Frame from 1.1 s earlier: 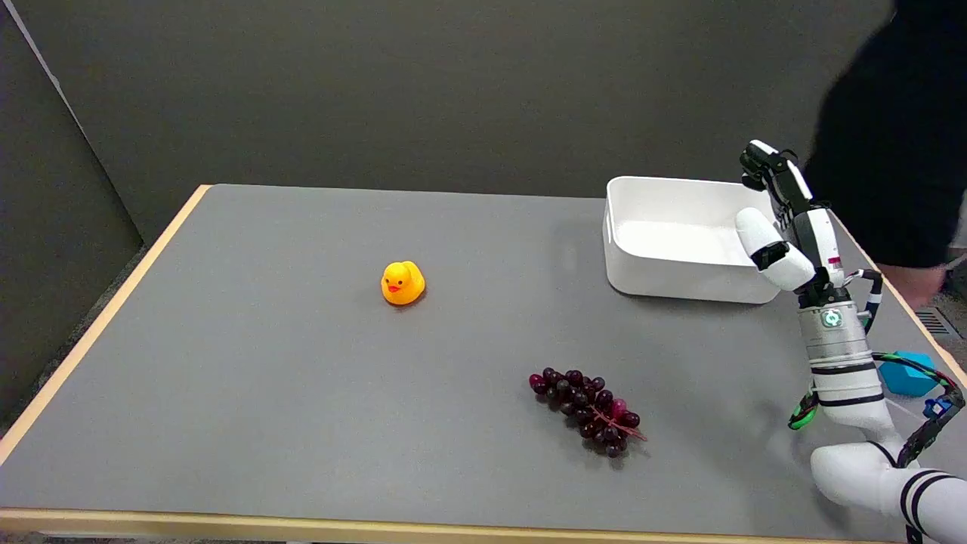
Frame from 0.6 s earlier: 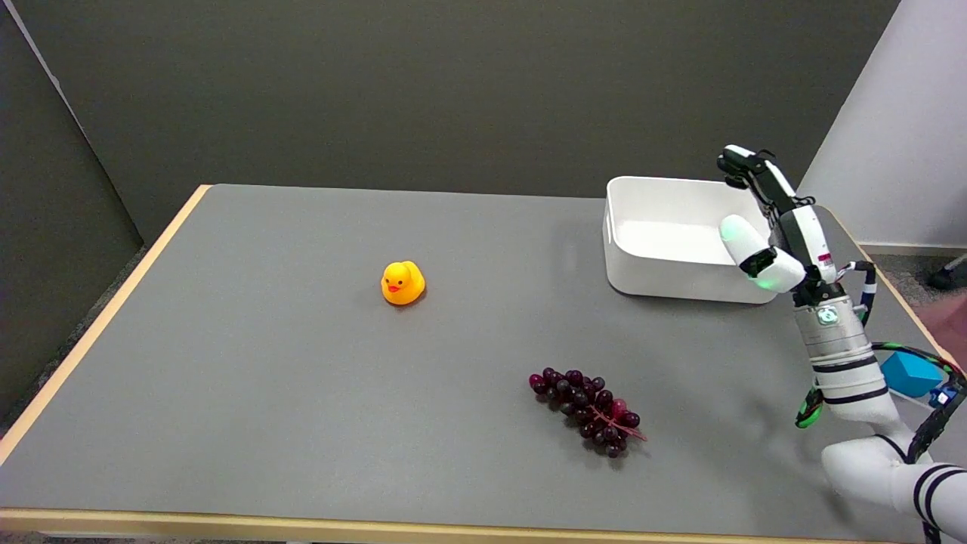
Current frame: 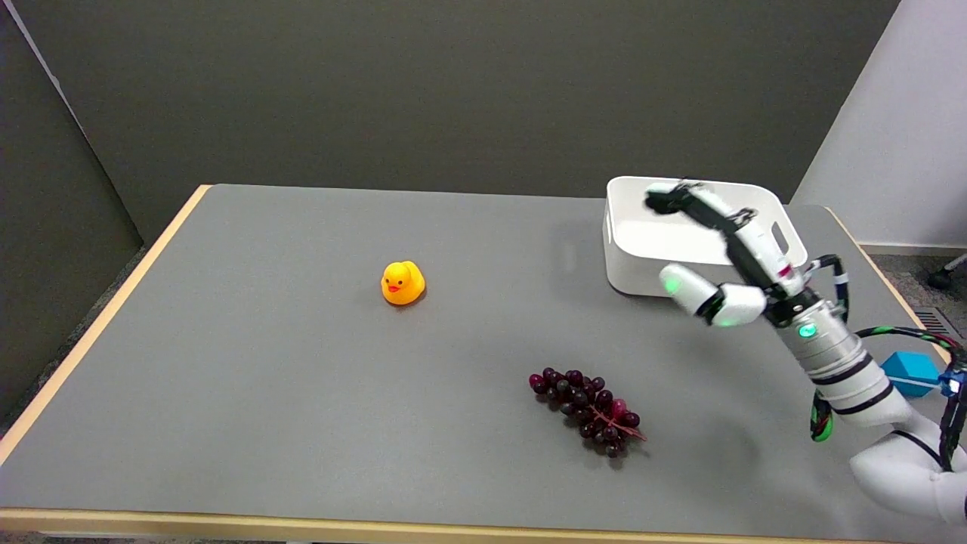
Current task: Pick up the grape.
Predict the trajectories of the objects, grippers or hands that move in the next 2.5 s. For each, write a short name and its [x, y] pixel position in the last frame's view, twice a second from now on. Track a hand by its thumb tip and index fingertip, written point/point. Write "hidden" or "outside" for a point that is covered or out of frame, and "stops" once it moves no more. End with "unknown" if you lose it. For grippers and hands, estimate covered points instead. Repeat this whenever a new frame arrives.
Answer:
dark purple grape bunch: [585, 410] [585, 410] [585, 410] [585, 410] [580, 404] [585, 370]
white five-fingered robot hand: [666, 274]/[647, 198] [592, 369]/[576, 287] [574, 425]/[568, 345] [571, 438]/[562, 360] [589, 424]/[577, 379] [597, 388]/[587, 350]

